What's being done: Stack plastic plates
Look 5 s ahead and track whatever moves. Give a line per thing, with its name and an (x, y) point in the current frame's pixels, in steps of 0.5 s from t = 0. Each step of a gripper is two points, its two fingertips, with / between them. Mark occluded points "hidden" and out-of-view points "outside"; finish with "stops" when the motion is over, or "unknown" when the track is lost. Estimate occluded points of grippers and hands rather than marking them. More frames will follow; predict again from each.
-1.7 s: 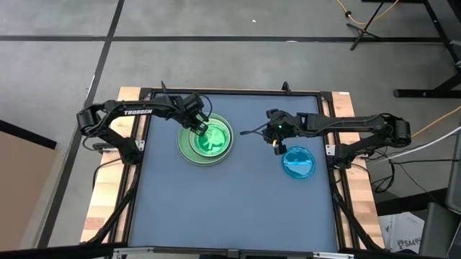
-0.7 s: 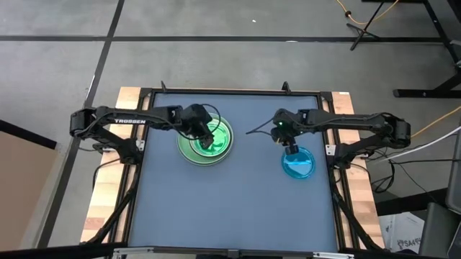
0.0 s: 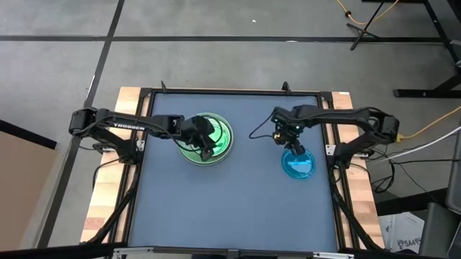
translucent blue plastic plate: (298, 163) (298, 163) (298, 162) (297, 161) (289, 159) (274, 155) (259, 149) (244, 142) (232, 131) (225, 120) (219, 125)
robot's left gripper: (215, 143)/(216, 146) (215, 146)/(216, 150) (215, 145)/(216, 149) (215, 145)/(216, 149) (215, 145)/(216, 149) (211, 143)/(213, 147) (201, 136)/(202, 140) (190, 136)/(190, 141) (187, 140)/(187, 144) (189, 143)/(188, 147) (189, 144)/(189, 148)
robot's right gripper: (284, 148)/(281, 142) (289, 153)/(286, 147) (291, 154)/(288, 150) (287, 151)/(287, 151) (283, 148)/(283, 148) (272, 142)/(272, 142) (258, 133)/(258, 133) (248, 127)/(248, 127) (239, 119)/(239, 118) (236, 109)/(236, 109) (227, 111)/(227, 111)

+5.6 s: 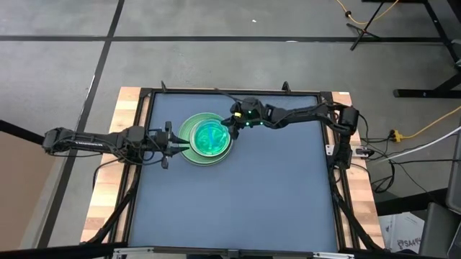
robot's right gripper: (221, 122)/(221, 122) (224, 124)/(224, 124) (224, 124)/(224, 124) (224, 123)/(224, 123) (223, 125)/(225, 122) (223, 128)/(224, 125) (222, 131)/(223, 129) (225, 120)/(225, 120) (252, 108)/(252, 108) (288, 104)/(288, 104) (301, 118)/(301, 118)

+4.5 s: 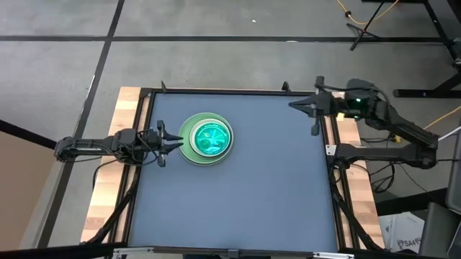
robot's right gripper: (288, 104)/(288, 104) (301, 118)/(301, 118) (307, 129)/(307, 129) (295, 131)/(295, 131) (292, 134)/(292, 134) stops

